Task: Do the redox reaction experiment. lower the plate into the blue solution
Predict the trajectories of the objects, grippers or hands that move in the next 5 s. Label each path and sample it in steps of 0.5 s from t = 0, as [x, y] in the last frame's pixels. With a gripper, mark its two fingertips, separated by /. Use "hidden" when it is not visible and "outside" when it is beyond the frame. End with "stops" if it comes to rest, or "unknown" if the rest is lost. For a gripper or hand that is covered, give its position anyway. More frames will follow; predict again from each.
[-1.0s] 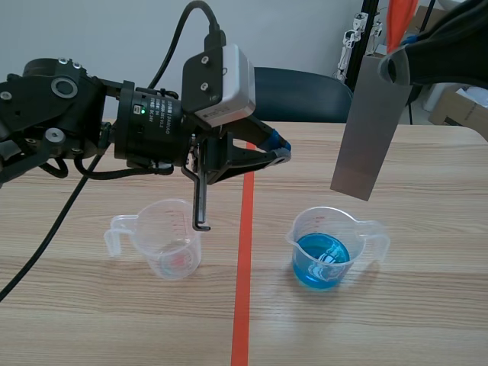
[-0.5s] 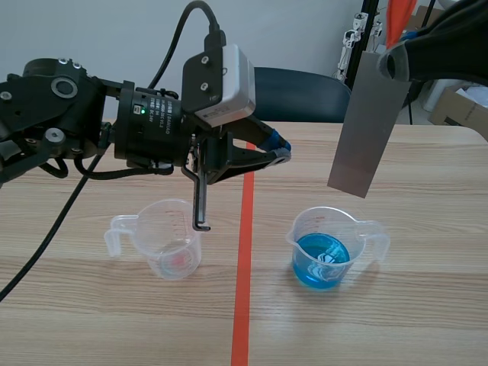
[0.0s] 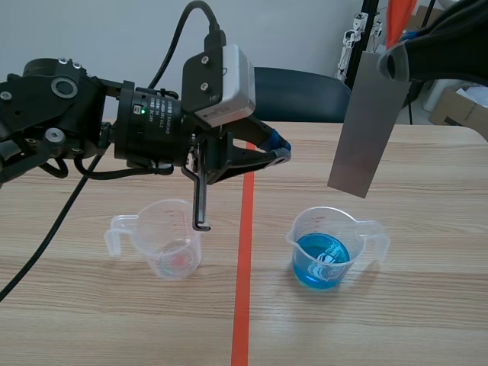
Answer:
metal plate with red loop: [370, 110] [370, 110] [360, 123] [352, 138] [350, 150] [351, 157] [340, 184] [336, 196] [334, 212] [331, 221] [333, 211]
robot's left gripper: [284, 156]/[284, 156] [270, 164]/[270, 164] [202, 186]/[202, 186] [131, 222]/[131, 222] [81, 301]/[81, 301] outside outside [75, 334]/outside [84, 305]/outside stops
robot's right gripper: [391, 60]/[391, 59] [391, 59]/[391, 59] [377, 90]/[377, 89] [366, 94]/[366, 93] [361, 113]/[361, 112] [364, 120]/[365, 119] [350, 152]/[351, 152] [341, 168]/[341, 167] [340, 181]/[341, 180] [337, 197]/[337, 196] [341, 184]/[341, 183]

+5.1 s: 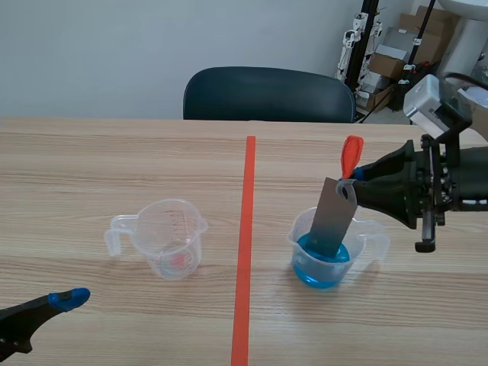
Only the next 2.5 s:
metal plate with red loop: [334, 209] [335, 226] stops
robot's right gripper: [345, 184]/[346, 183] [345, 205]/[345, 204] stops

